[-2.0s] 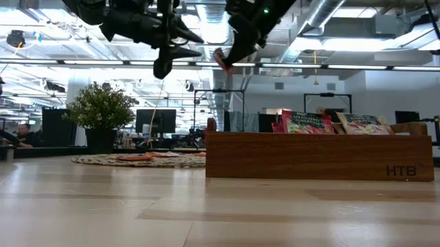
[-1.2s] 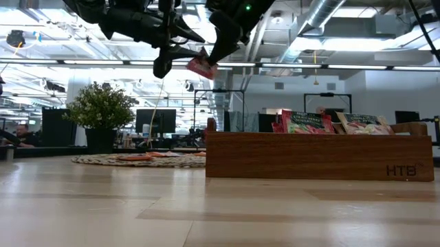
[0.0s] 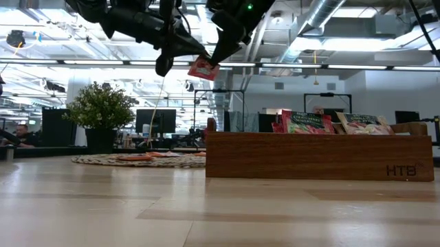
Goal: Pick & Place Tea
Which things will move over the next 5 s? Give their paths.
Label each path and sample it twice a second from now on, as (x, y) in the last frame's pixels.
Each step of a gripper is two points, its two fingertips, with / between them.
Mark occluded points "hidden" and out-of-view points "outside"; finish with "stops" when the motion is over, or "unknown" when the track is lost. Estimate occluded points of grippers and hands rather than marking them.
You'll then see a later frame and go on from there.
orange peach tea packet: (204, 67) (204, 67) (206, 68) (208, 70) (209, 71) (208, 72) (208, 72) (208, 72) (206, 73) (203, 73) (214, 54)
robot's left gripper: (204, 51)/(204, 48) (201, 55)/(203, 46) (203, 52)/(204, 43) (203, 60)/(204, 52) (205, 58)/(207, 50) (204, 63)/(207, 57) (202, 66)/(204, 60) (205, 61)/(207, 55) (210, 62)/(210, 61) (207, 63)/(207, 63) (213, 51)/(213, 51)
robot's right gripper: (211, 63)/(211, 63) (212, 63)/(212, 63) (212, 64)/(212, 64) (212, 64)/(212, 64) (213, 65)/(213, 65) (213, 65)/(213, 65) (214, 65)/(214, 65) (213, 65)/(213, 65) (213, 65)/(213, 65) (217, 65)/(217, 64) (229, 39)/(230, 43)

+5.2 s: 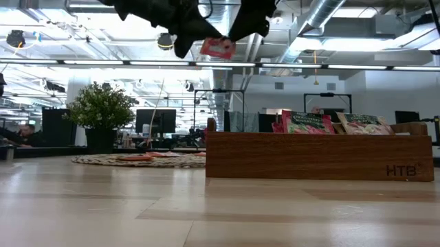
orange peach tea packet: (219, 47) (220, 39) (222, 32) (223, 30) (224, 29) (223, 29) (221, 31) (222, 25) (223, 20) stops
robot's left gripper: (221, 35)/(221, 35) (226, 18)/(226, 18) (227, 14)/(227, 14) (227, 13)/(227, 13) (228, 10)/(228, 10) (228, 9)/(228, 9) (228, 10)/(228, 10) (227, 12)/(227, 12) (227, 6)/(227, 6) outside (227, 6)/(227, 6)
robot's right gripper: (230, 35)/(231, 38) (230, 23)/(230, 24) (233, 24)/(233, 24) (240, 16)/(240, 16) (242, 19)/(241, 25) (239, 23)/(238, 28) (236, 20)/(235, 21) (250, 20)/(250, 20) outside (242, 2)/(238, 10) (233, 10)/(229, 19)

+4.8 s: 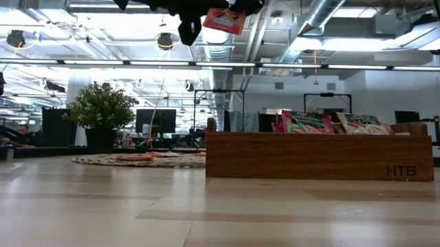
orange peach tea packet: (225, 19) (224, 22) (223, 24) (219, 26) (231, 28) (254, 42) (257, 76) (247, 102) (247, 120) (245, 130) (242, 136)
robot's left gripper: (228, 4)/(228, 4) (227, 5)/(227, 5) (225, 7)/(225, 7) (221, 13)/(221, 13) (224, 12)/(224, 12) (255, 17)/(255, 17) (256, 57)/(256, 57) (247, 83)/(247, 83) (252, 101)/(252, 101) (249, 112)/(249, 112) (245, 116)/(251, 112)
robot's right gripper: (235, 10)/(230, 20) (231, 11)/(229, 15) (230, 14)/(230, 14) (231, 4)/(231, 4) (260, 21)/(260, 22) outside outside outside outside stops

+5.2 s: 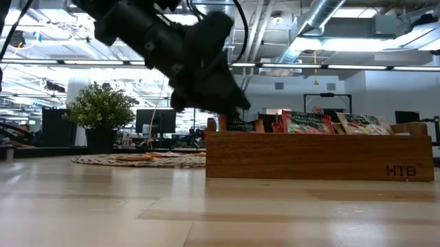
orange peach tea packet: (135, 158) (135, 158) (135, 158) (135, 158) (135, 158) (135, 158) (135, 158) (138, 157) (139, 157) (141, 157) (162, 122)
robot's left gripper: (242, 116)/(251, 108) (191, 74)/(197, 66) (130, 123)/(137, 124) (133, 133)/(140, 132) (131, 139)/(138, 138) (130, 140)/(138, 138) (131, 140)/(140, 138) (128, 159)/(136, 159) (131, 160)/(138, 159) (134, 160)/(135, 159) (148, 128)/(148, 128)
robot's right gripper: outside outside outside outside outside (338, 41)/(338, 41) (346, 46)/(346, 46) stops

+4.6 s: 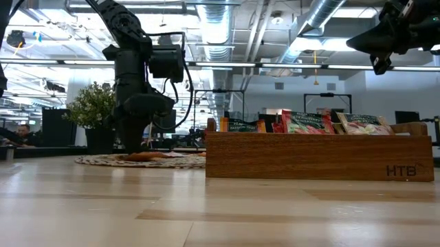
orange peach tea packet: (142, 156) (167, 113) (215, 56) (243, 94) (248, 105) (243, 117) (243, 122) (242, 136) (242, 145) stops
robot's left gripper: (134, 158)/(135, 158) (162, 111)/(162, 111) (212, 54)/(212, 54) (253, 79)/(253, 79) (246, 99)/(246, 99) (244, 102)/(244, 102) (244, 103)/(244, 103) (244, 103)/(241, 109) (219, 70)/(220, 72) (195, 96)/(193, 96) (183, 131)/(180, 131)

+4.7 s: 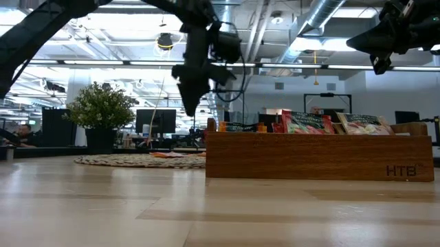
orange peach tea packet: (167, 154) (167, 154) (167, 154) (166, 153) (166, 153) (175, 153) (176, 145) (189, 97) (208, 53) (228, 63) (248, 73)
robot's left gripper: (188, 115)/(186, 114) (185, 141)/(180, 142) (188, 148)/(184, 150) (180, 154)/(175, 156) (178, 156)/(175, 156) (176, 155)/(176, 155) (176, 138)/(176, 138) (185, 77)/(185, 77) (197, 39)/(197, 39) (222, 41)/(222, 41) (233, 58)/(233, 58)

